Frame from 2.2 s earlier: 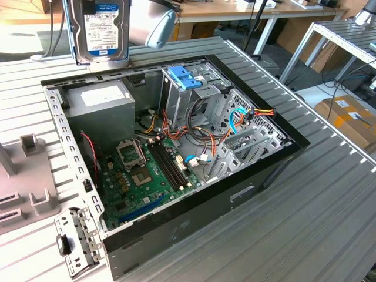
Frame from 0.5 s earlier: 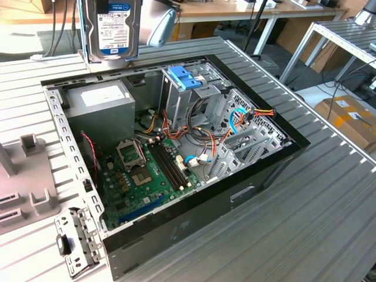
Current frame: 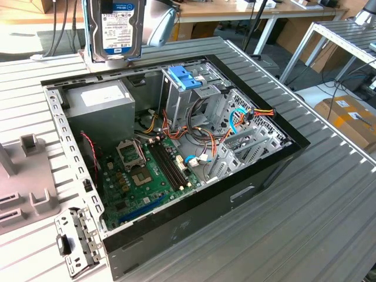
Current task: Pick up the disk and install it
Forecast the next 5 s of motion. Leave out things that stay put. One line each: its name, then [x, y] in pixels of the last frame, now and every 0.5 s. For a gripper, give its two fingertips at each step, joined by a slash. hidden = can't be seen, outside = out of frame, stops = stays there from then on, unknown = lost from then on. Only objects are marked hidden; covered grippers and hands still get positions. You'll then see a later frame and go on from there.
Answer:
hard disk in blue caddy: [115, 22] [118, 22] [121, 21] [125, 21] [130, 21] [133, 20] [136, 20] [136, 21] [137, 22] stops
gripper: [101, 6]/[106, 14] [104, 6]/[109, 14] [109, 6]/[113, 13] [112, 6]/[117, 13] [118, 5]/[123, 13] [122, 5]/[127, 12] [124, 5]/[129, 13] [125, 7]/[130, 14] [126, 8]/[131, 15] stops

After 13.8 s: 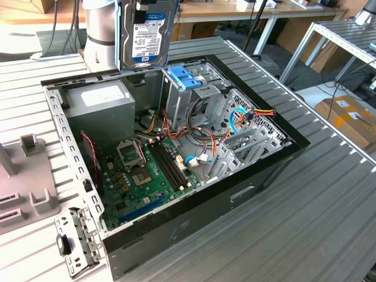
hard disk in blue caddy: [145, 29] [146, 30] [146, 30] [146, 31] [147, 31] [147, 32] [148, 32] [148, 33] [149, 33] [150, 35] [151, 36]
gripper: [133, 15]/[139, 23] [133, 16]/[139, 23] [134, 16]/[139, 24] [134, 16]/[140, 24] [135, 17]/[140, 25] [135, 17]/[141, 25] [135, 17]/[141, 26] [136, 18]/[141, 26] [136, 19]/[142, 27] [138, 21]/[144, 29] [139, 22]/[145, 30]

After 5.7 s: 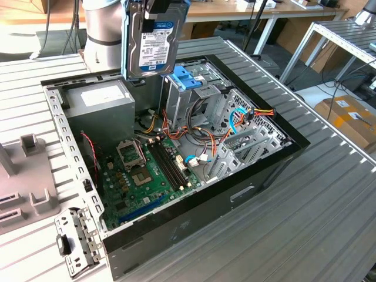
hard disk in blue caddy: [153, 38] [153, 38] [154, 39] [155, 40] [155, 41] [156, 41] [157, 42] [157, 43] [158, 44] stops
gripper: [141, 23]/[147, 32] [142, 24]/[148, 33] [142, 25]/[148, 34] [143, 26]/[149, 34] [144, 27]/[150, 35] [144, 27]/[151, 36] [145, 28]/[152, 37] [146, 29]/[152, 38] [147, 30]/[153, 39] [147, 31]/[154, 40] [148, 32]/[155, 41]

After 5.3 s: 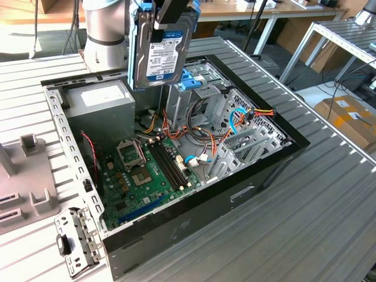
hard disk in blue caddy: [161, 46] [162, 47] [163, 49] [164, 50] [165, 51] [166, 52] [167, 53] [169, 54] [169, 55] [171, 57] [172, 58]
gripper: [149, 33]/[156, 42] [150, 34]/[157, 43] [151, 35]/[158, 44] [152, 36]/[159, 45] [153, 37]/[160, 47] [154, 38]/[161, 48] [156, 40]/[163, 50] [157, 41]/[164, 50] [158, 42]/[165, 52] [159, 43]/[166, 53] [160, 44]/[167, 54]

